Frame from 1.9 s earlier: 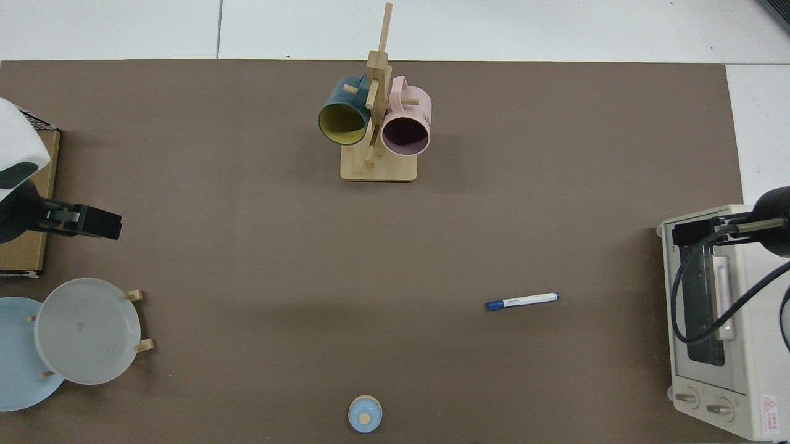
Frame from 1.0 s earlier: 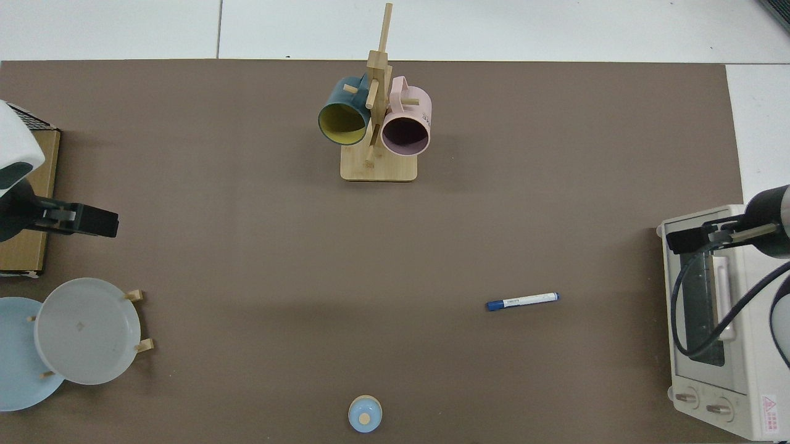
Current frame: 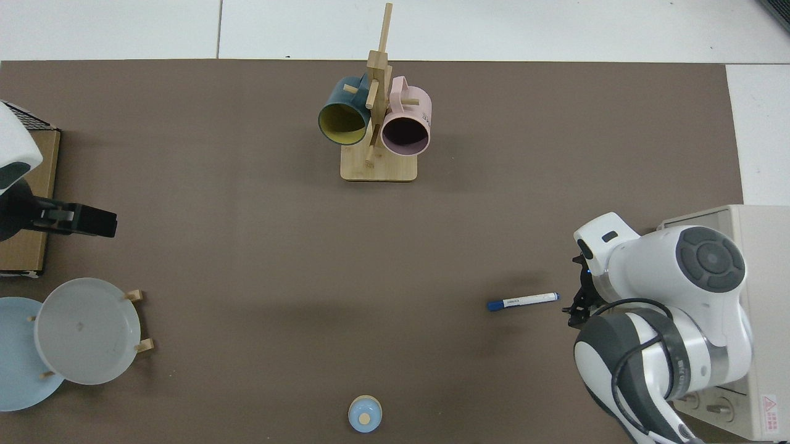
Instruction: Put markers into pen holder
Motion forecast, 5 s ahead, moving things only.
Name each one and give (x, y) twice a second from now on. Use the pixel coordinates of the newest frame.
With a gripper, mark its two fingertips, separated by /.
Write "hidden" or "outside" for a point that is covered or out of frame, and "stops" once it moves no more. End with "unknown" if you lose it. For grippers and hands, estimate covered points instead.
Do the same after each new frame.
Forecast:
white marker with blue cap: (522, 301) (522, 301) (522, 301) (522, 301) (522, 302) (523, 299) (505, 279) (432, 250) (354, 236) (302, 249) (269, 266)
robot's left gripper: (110, 229)/(38, 221) (119, 237)/(49, 229) (126, 241)/(58, 233) (129, 244)/(61, 236) (131, 246)/(64, 238) (132, 247)/(65, 239) (133, 248)/(67, 241) (137, 250)/(72, 239) (145, 251)/(103, 208) (157, 228)/(147, 164) (202, 230)/(219, 169)
robot's right gripper: (577, 264)/(568, 310) (567, 270)/(560, 315) (563, 278)/(556, 322) (557, 281)/(550, 322) (555, 291)/(549, 326) (552, 302)/(550, 316) (547, 287)/(545, 295) (474, 248)/(472, 257) (390, 242)/(387, 252) (337, 264)/(333, 274) (305, 287)/(300, 297)

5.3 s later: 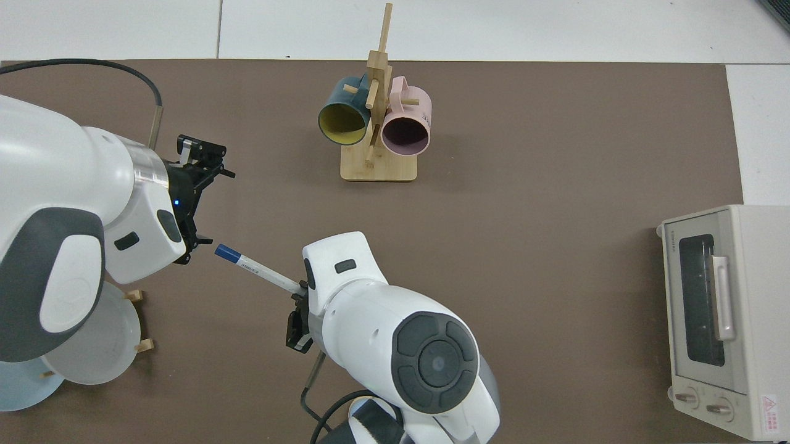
white marker with blue cap: (260, 270) (259, 272) (260, 269) (259, 270) (258, 270) (236, 262) (134, 236) (17, 231) hidden hidden hidden
robot's left gripper: (214, 247)/(240, 188) (204, 272)/(239, 217) (222, 266)/(238, 241) (230, 261)/(237, 250) (220, 259)/(227, 248) (130, 242)/(133, 230) outside outside outside stops
robot's right gripper: (306, 287)/(301, 297) (306, 286)/(301, 296) (307, 286)/(301, 296) (305, 287)/(299, 297) (319, 269)/(299, 304) (385, 223)/(351, 270) (521, 195)/(479, 241) (620, 220)/(573, 264) (726, 253)/(665, 277) (724, 255)/(661, 271) (755, 257)/(691, 267)

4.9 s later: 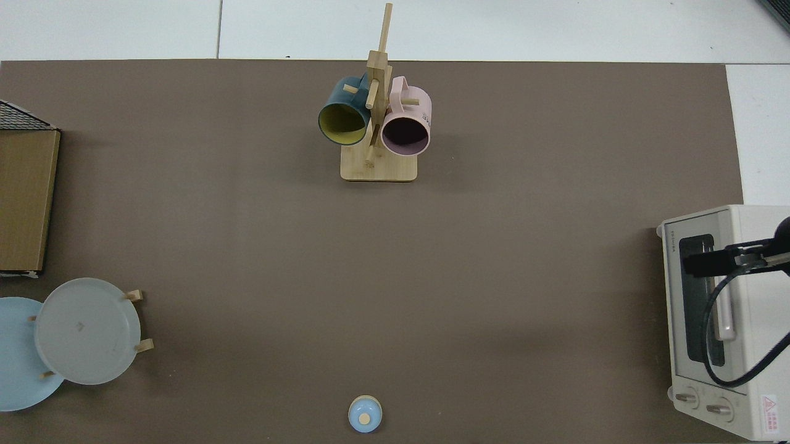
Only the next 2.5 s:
robot's left gripper: outside outside outside outside (161, 223)/(106, 188) (162, 220)/(103, 200)

